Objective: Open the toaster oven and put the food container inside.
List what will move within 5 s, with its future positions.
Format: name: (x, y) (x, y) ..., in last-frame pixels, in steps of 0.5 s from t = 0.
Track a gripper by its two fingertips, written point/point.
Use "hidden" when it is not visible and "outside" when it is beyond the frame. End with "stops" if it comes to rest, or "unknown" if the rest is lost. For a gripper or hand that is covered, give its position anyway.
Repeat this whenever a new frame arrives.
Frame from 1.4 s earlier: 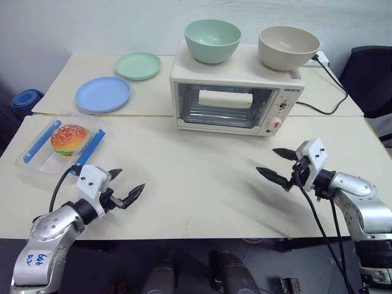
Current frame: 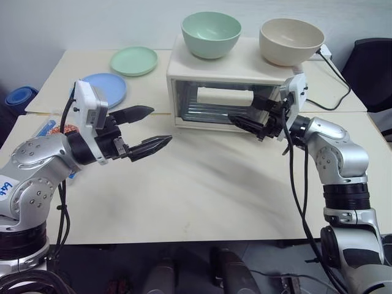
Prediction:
glass toaster oven door with white handle: (221, 104) (222, 115) (221, 125) (218, 138) (215, 149) stops
clear food container with blue clips and burger: (59, 147) (59, 147) (59, 147) (59, 147) (59, 147) (59, 147) (59, 147) (58, 147) (67, 143) (122, 132) (191, 138)
left gripper: (154, 110)/(172, 137) (153, 86)/(166, 101) (177, 98)/(181, 104) (180, 132)/(182, 134) (172, 158)/(174, 159) (81, 164)/(100, 161) outside (34, 167)/(40, 167) (53, 163)/(56, 163) (97, 137)/(100, 137) (158, 128)/(160, 130)
right gripper: (241, 98)/(228, 116) (238, 118)/(224, 138) (238, 131)/(223, 151) (251, 146)/(238, 169) (250, 143)/(241, 171) (226, 140)/(225, 168) (218, 142)/(218, 171) (220, 147)/(218, 176) (227, 148)/(223, 176) (244, 150)/(237, 175) (261, 152)/(250, 175)

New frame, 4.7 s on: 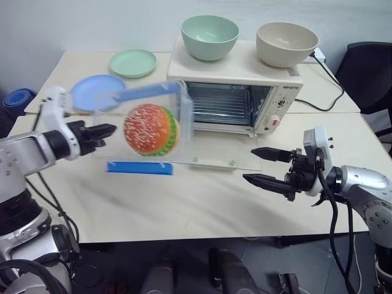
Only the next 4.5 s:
glass toaster oven door with white handle: (214, 149) (214, 149) (214, 149) (214, 149) (214, 149) (214, 149) (214, 149) (214, 149) (214, 149) (216, 122)
clear food container with blue clips and burger: (144, 127) (211, 141) (224, 137) (217, 137) (218, 136) (218, 125) (218, 108) (217, 103) stops
left gripper: (115, 126)/(117, 127) (177, 129)/(178, 131) (192, 123)/(194, 126) (178, 112)/(182, 115) (171, 141)/(174, 143) (195, 146)/(197, 148) (195, 127)/(197, 129) (164, 119)/(169, 128) (140, 118)/(150, 141) (140, 115)/(151, 143)
right gripper: (251, 151)/(243, 175) (267, 151)/(254, 173) (275, 148)/(258, 168) (271, 150)/(257, 166) (247, 166)/(245, 170) (237, 153)/(236, 155) (236, 130)/(234, 133) (240, 147)/(239, 149) (243, 169)/(241, 171) (257, 133)/(256, 135)

